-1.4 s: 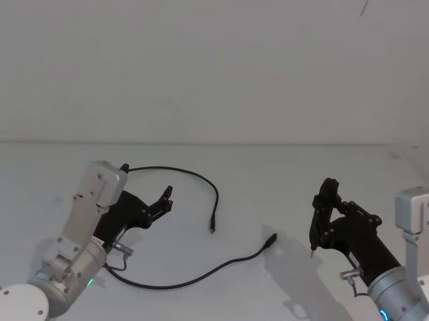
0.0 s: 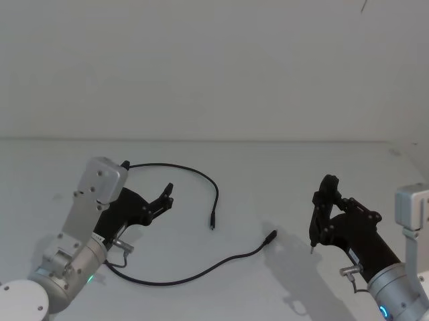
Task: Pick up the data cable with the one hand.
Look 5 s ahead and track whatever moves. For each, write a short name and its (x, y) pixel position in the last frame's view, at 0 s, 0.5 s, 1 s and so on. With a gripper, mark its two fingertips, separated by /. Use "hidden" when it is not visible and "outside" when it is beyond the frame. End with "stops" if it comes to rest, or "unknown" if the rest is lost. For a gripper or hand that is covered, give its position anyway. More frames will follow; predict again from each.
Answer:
robot's left gripper: (129, 164)/(171, 187) (145, 172)/(184, 200) (168, 189)/(201, 222) (184, 207)/(212, 239) (193, 219)/(221, 250) (206, 227)/(232, 259) (211, 235)/(238, 266) (218, 240)/(240, 266) (225, 248)/(234, 258) (227, 252)/(229, 254) (228, 250)/(230, 252)

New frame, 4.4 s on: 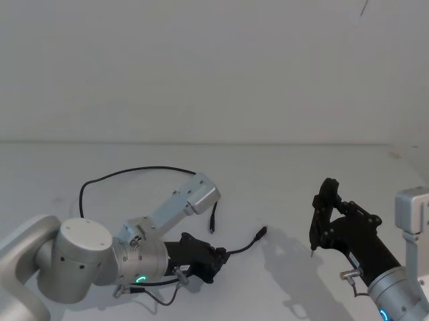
black data cable: (164, 226) (164, 226) (168, 219) (172, 213) (176, 207) stops
black tester pen: (322, 212) (322, 211) (330, 185) (338, 158) (342, 136) (334, 133) (328, 133) (322, 134) stops
robot's left gripper: (227, 252)/(229, 254) (227, 251)/(229, 253) (233, 233)/(235, 235) (238, 216)/(240, 219) (240, 212)/(241, 215) stops
robot's right gripper: (318, 195)/(331, 192) (319, 195)/(332, 191) (330, 170)/(343, 167) (338, 139)/(352, 136) (344, 118)/(358, 116) (337, 114)/(349, 113) (324, 116)/(335, 115) (320, 115)/(332, 112) stops

